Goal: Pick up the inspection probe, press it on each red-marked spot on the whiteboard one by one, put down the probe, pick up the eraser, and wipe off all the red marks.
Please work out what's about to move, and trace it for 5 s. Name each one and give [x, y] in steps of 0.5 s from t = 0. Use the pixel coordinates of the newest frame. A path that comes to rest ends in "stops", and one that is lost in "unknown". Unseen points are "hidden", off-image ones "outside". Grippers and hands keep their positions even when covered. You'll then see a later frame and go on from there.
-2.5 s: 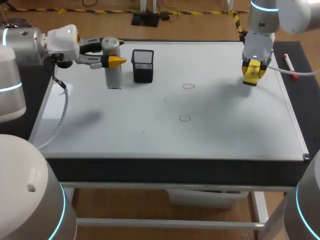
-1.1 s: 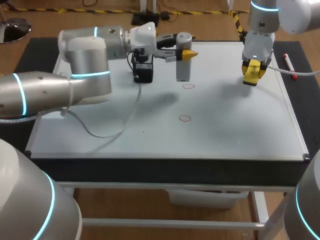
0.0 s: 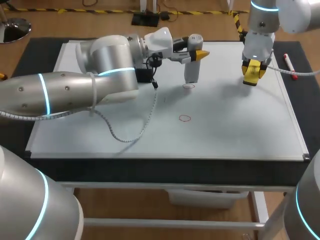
grey inspection probe: [193, 58] [192, 61] [191, 65] [191, 64] [192, 63] [187, 61] [174, 64] [159, 67] [137, 71] [121, 74] [121, 74]
yellow whiteboard eraser: [253, 71] [253, 71] [253, 71] [253, 71] [253, 71] [253, 71] [253, 71] [253, 71] [253, 71] [253, 71] [226, 67]
robot's left gripper: [201, 45] [200, 48] [199, 52] [198, 52] [199, 51] [195, 47] [183, 49] [166, 52] [144, 56] [128, 59] [127, 60]
robot's right gripper: [253, 74] [253, 74] [253, 74] [253, 74] [253, 74] [253, 74] [253, 74] [253, 74] [253, 74] [253, 74] [227, 68]

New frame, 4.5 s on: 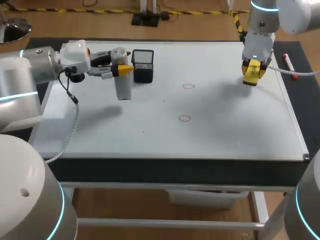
grey inspection probe: [121, 74] [121, 74] [121, 74] [121, 74] [121, 74] [121, 74] [121, 74] [121, 74] [121, 74] [123, 74] [128, 74]
yellow whiteboard eraser: [253, 71] [226, 67] [198, 69] [186, 77] [186, 81] [193, 81] [202, 81] [216, 69] [234, 61] [244, 61] [246, 62]
robot's left gripper: [128, 59] [127, 60] [127, 60] [127, 60] [127, 60] [127, 60] [127, 60] [127, 60] [127, 60] [127, 60] [136, 61]
robot's right gripper: [253, 74] [227, 68] [196, 71] [186, 77] [185, 83] [190, 84] [203, 82] [214, 70] [237, 62] [246, 63] [246, 63]

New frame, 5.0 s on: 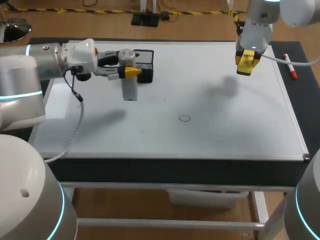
grey inspection probe: [128, 74] [161, 86] [180, 91] [182, 96] [186, 97] [186, 97] [186, 97] [186, 97] [171, 93] [153, 87] [134, 82]
robot's left gripper: [136, 61] [169, 73] [189, 79] [191, 85] [195, 85] [195, 85] [195, 85] [195, 85] [193, 83] [173, 72] [140, 68]

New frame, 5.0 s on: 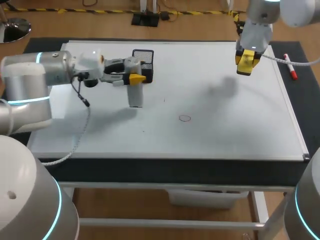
grey inspection probe: [134, 82] [110, 80] stops
yellow whiteboard eraser: [246, 62] [246, 62] [246, 63] [230, 82] [214, 101] [197, 114] [186, 117] [185, 117] [192, 115] [200, 113] [187, 113]
robot's left gripper: [140, 68] [116, 66] stops
robot's right gripper: [246, 63] [246, 63] [245, 65] [232, 84] [216, 107] [196, 115] [186, 118] [184, 119] [192, 117] [205, 115] [186, 108]

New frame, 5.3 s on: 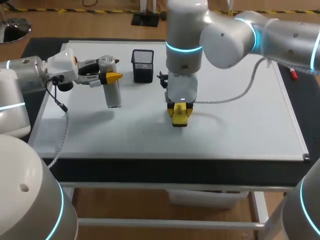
yellow whiteboard eraser: [180, 113] [185, 114] [189, 115] [194, 116] [201, 109] [208, 102] [211, 94] [205, 83] [199, 75] [195, 71] [194, 69]
robot's right gripper: [180, 114] [178, 118] [181, 120] [194, 117] [206, 110] [212, 99] [213, 100] [207, 85] [199, 75] [195, 72] [195, 70]

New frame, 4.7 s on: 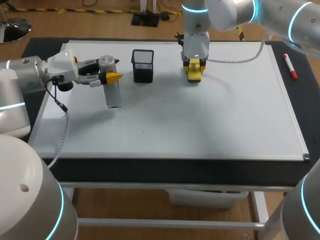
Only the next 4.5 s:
grey inspection probe: [110, 82] [110, 82] [110, 82] [110, 82] [110, 82] [110, 82] [110, 82] [110, 82] [108, 70] [114, 47]
robot's left gripper: [116, 67] [116, 67] [116, 67] [116, 67] [116, 67] [116, 67] [116, 67] [116, 67] [114, 57] [120, 30]
robot's right gripper: [195, 71] [195, 70] [194, 71] [194, 72] [201, 61] [213, 42] [230, 28] [241, 22] stops

